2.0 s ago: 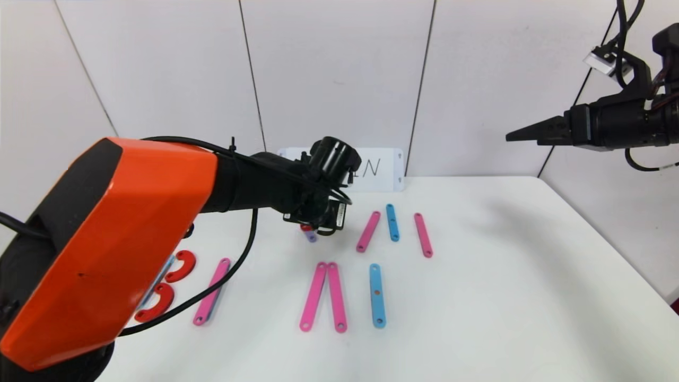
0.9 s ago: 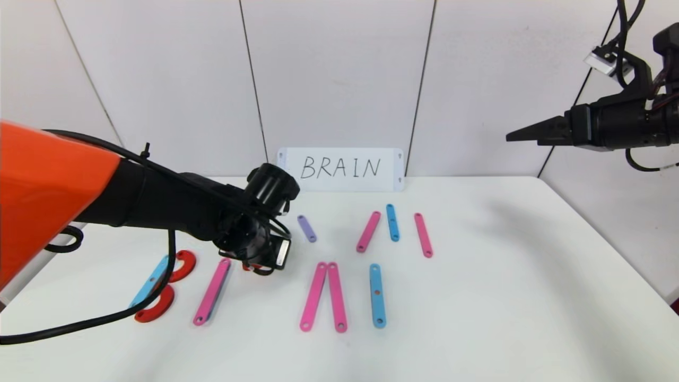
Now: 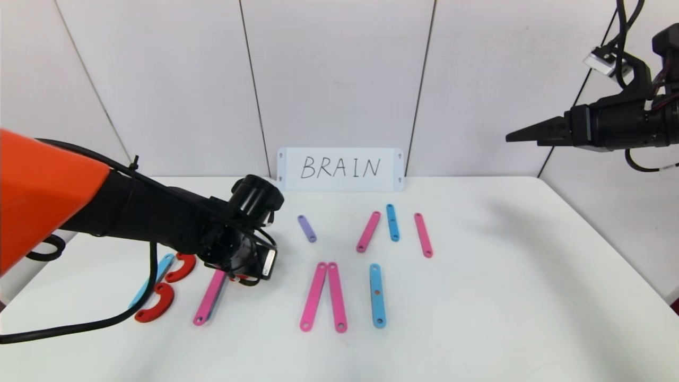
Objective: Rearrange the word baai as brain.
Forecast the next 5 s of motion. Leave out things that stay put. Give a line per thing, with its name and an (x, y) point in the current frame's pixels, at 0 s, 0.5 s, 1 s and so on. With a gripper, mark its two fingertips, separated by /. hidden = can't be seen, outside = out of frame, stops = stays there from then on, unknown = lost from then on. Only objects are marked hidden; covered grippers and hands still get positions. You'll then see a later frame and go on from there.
short purple strip: (307, 228) (307, 228) (307, 228) (307, 228) (307, 228) hidden hidden hidden (272, 229) hidden hidden
robot's left gripper: (248, 262)/(255, 264) (242, 263)/(261, 267) (234, 249)/(279, 259) (256, 225)/(301, 226) (271, 223)/(313, 217) (276, 229)/(316, 223) (291, 229)/(304, 227) (295, 229)/(300, 229) (277, 223)/(283, 222) (253, 242)/(260, 240) (244, 268)/(252, 265)

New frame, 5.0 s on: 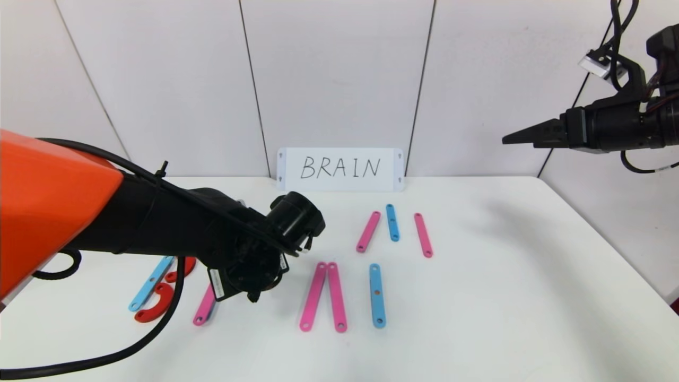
robot's left gripper: (244, 268)/(252, 265) (234, 288)/(241, 285) (229, 299)/(237, 296) (231, 301)/(239, 298) (222, 307)/(244, 298) (210, 304)/(264, 282) (219, 277)/(278, 265) (223, 229)/(276, 224) (220, 197)/(263, 201) (210, 181)/(251, 182) (195, 172)/(237, 175)
robot's right gripper: (512, 139)/(541, 145) (511, 140)/(540, 146) (511, 140)/(539, 147) (511, 141)/(539, 147) (510, 141)/(538, 147) (510, 142)/(538, 148) (507, 148)/(535, 151) (503, 152)/(530, 152) (499, 153)/(527, 152) (495, 154)/(523, 153) (461, 163)/(500, 163)

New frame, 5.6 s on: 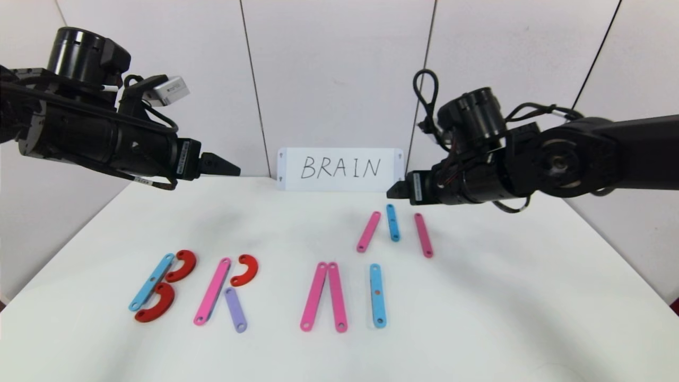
long pink strip: (368, 231) (368, 231) (368, 231) (368, 231) (368, 231) (367, 231) (365, 227) (381, 223) (421, 254) (438, 282) (429, 287)
robot's left gripper: (193, 167)/(235, 171) (197, 170)/(238, 174) (202, 172)/(243, 177) (204, 173)/(245, 178) (204, 173)/(246, 178) (206, 174)/(247, 179) (205, 172)/(246, 177) (202, 170)/(244, 175) (204, 171)/(246, 176) stops
robot's right gripper: (399, 190)/(445, 189) (366, 206)/(410, 204) (357, 225)/(398, 222) (350, 229)/(390, 223) (346, 232)/(385, 227) (358, 231)/(373, 229) (364, 228)/(370, 227) (380, 217)/(387, 217) (423, 252)/(430, 252) (434, 284)/(442, 284) (428, 287)/(436, 287)

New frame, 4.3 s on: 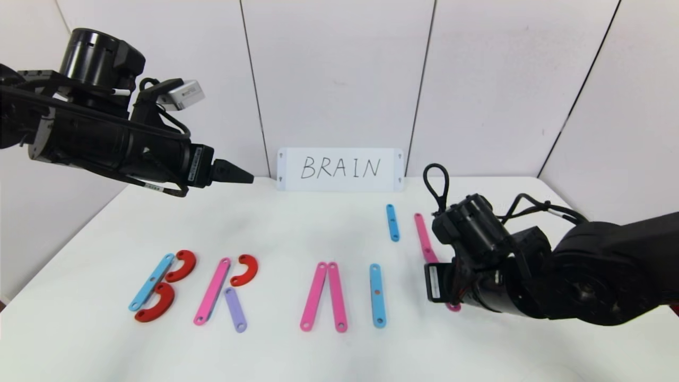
long pink strip: (441, 280) (432, 286) (426, 287) stops
robot's right gripper: (439, 279)/(447, 279) (430, 286)/(438, 286) (424, 287)/(432, 287) (424, 286)/(431, 287) (425, 288)/(432, 288) (423, 289)/(435, 290) (407, 288)/(452, 291) (407, 272)/(459, 276) (396, 233)/(444, 230) (382, 222)/(424, 217) (376, 220)/(415, 214)

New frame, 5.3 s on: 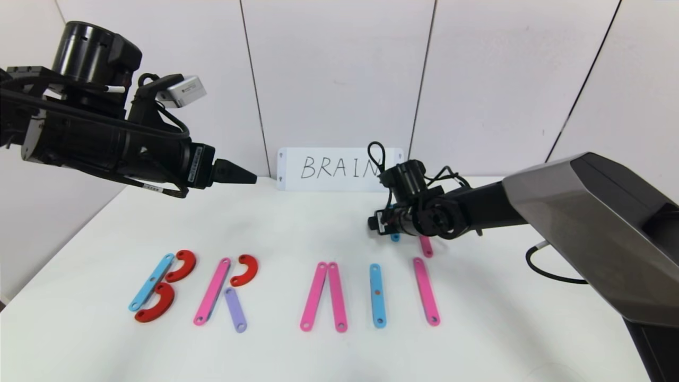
long blue strip: (393, 222) (392, 222) (389, 222) (397, 221) (431, 235) (442, 254) (449, 274) (454, 290) stops
robot's right gripper: (375, 221)/(412, 216) (386, 222)/(400, 220) (391, 223)/(396, 222) (398, 218)/(404, 217) (430, 227)/(437, 226) (458, 269)/(464, 267) (458, 278)/(464, 276) (456, 287)/(462, 285) (451, 285)/(457, 283) (447, 284)/(456, 280) (436, 285)/(470, 271)

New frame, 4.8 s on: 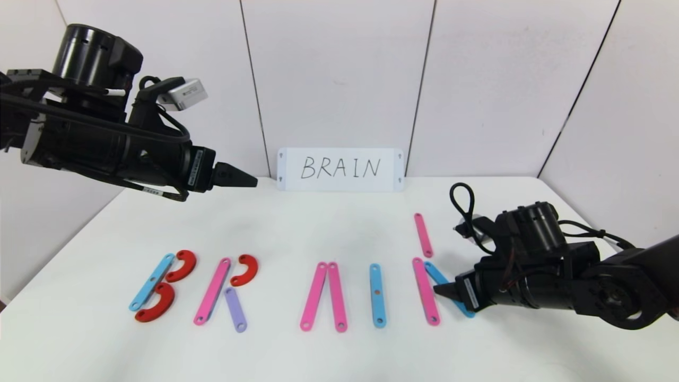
long pink strip: (423, 235) (423, 235) (423, 235) (423, 235) (424, 235) (430, 236) (448, 250) (466, 264) (466, 278) stops
robot's right gripper: (440, 287)/(466, 276) (430, 266)/(469, 254) (422, 237)/(463, 234) (415, 231)/(454, 228) (424, 232)/(438, 231) (428, 233)/(434, 233) (447, 234)/(453, 234) (464, 258)/(471, 259) (463, 270)/(472, 270) (449, 271)/(489, 275) (449, 260)/(498, 260)

